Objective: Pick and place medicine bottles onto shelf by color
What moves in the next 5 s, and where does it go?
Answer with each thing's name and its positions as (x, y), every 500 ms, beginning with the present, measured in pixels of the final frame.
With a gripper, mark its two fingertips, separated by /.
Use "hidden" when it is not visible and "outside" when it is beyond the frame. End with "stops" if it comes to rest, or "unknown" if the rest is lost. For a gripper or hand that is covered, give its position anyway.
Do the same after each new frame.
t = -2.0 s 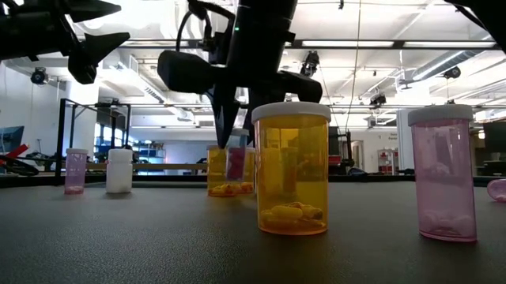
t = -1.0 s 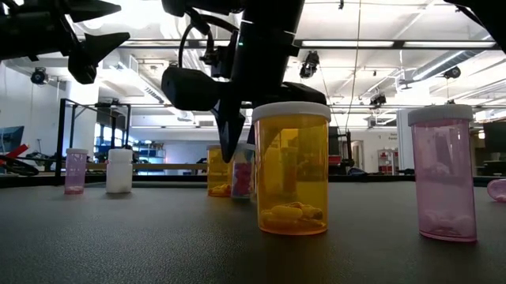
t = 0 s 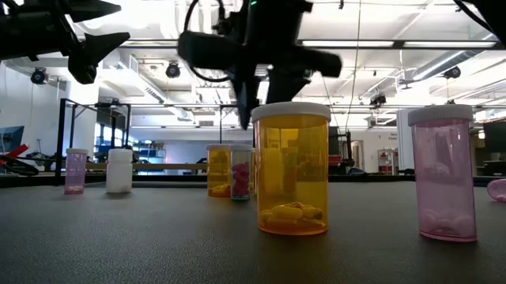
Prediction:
right gripper: (244, 130)/(266, 126) (279, 68)/(296, 69) (318, 38)/(330, 51) (351, 54)/(360, 71) (372, 66)/(377, 74) (382, 58)/(388, 84) (393, 33)/(387, 77) (406, 21)/(386, 66) (417, 12)/(395, 52) (418, 7)/(396, 51) (418, 7)/(396, 52)

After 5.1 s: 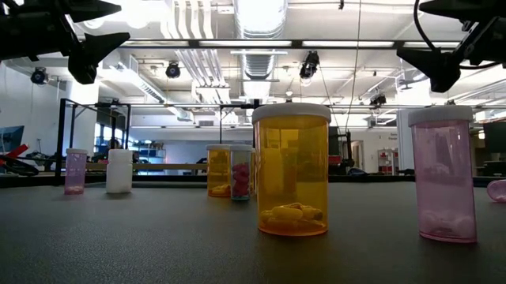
white medicine bottle: (119, 171) (119, 171) (119, 171) (119, 171) (119, 171) (119, 171) (119, 171) (119, 171) (119, 171) (124, 165) (141, 144)
left gripper: (130, 35)/(122, 8) (131, 39)/(125, 15) (142, 39)/(140, 17) (141, 62)/(151, 45) (134, 98)/(154, 87) (125, 132)/(154, 126) (109, 153)/(142, 153) (104, 159)/(137, 159) (104, 162)/(134, 162) (112, 156)/(135, 156) (131, 137)/(151, 137)

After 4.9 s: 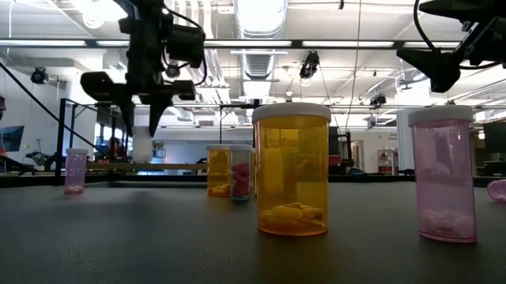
left gripper: (131, 137)/(151, 137) (132, 136)/(149, 136) (131, 140)/(147, 141) (130, 145)/(144, 146) (132, 146)/(144, 145) (134, 147)/(144, 145) (136, 148)/(144, 145) (134, 149)/(143, 146) (132, 150)/(142, 148) (135, 147)/(148, 146) (140, 141)/(157, 140)

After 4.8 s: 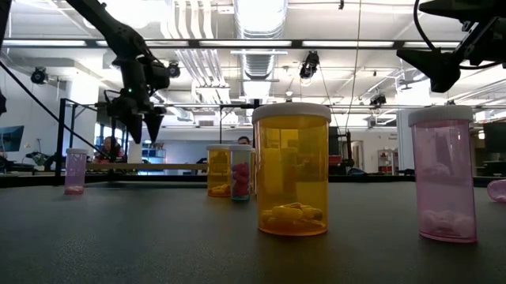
small pink pill bottle: (75, 171) (75, 171) (75, 171) (75, 171) (75, 171) (75, 171) (75, 171) (75, 171) (77, 171) (87, 154) (127, 147)
left gripper: (138, 144)/(153, 144) (145, 136)/(163, 134) (152, 128)/(173, 124) (157, 121)/(182, 114) (119, 107)/(159, 105) (65, 111)/(118, 117) (47, 138)/(105, 144) (53, 165)/(106, 166) (65, 168)/(90, 169) (77, 151)/(99, 153) (118, 145)/(135, 147)

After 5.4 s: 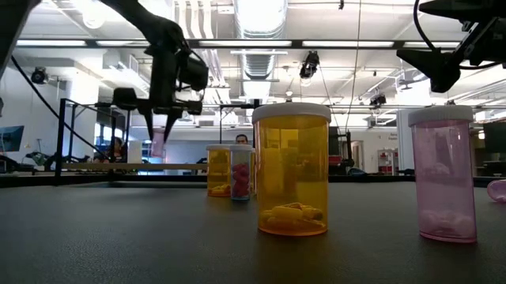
small pink pill bottle: (158, 142) (164, 151) stops
left gripper: (151, 141)/(164, 143) (158, 151)/(170, 151) (157, 151)/(168, 151) (156, 151)/(167, 152) (155, 140)/(171, 139) (154, 125)/(177, 123) (150, 106)/(179, 101) (138, 90)/(174, 82) (107, 94)/(154, 86) (84, 95)/(141, 92) (30, 104)/(91, 110)

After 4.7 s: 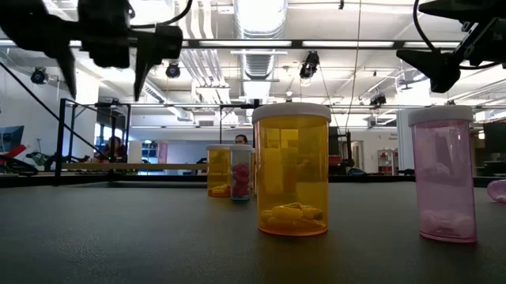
clear bottle with cream pills: hidden hidden hidden hidden hidden hidden (121, 130) (123, 142) (124, 145) (124, 148) (123, 150)
left gripper: (74, 99)/(136, 101) (0, 106)/(61, 115) (0, 132)/(29, 142) (0, 147)/(9, 156) (12, 150)/(14, 155) (69, 130)/(86, 133) (111, 124)/(133, 127) (114, 136)/(133, 138) (116, 140)/(133, 141) (117, 143)/(133, 144) (116, 145)/(131, 146)

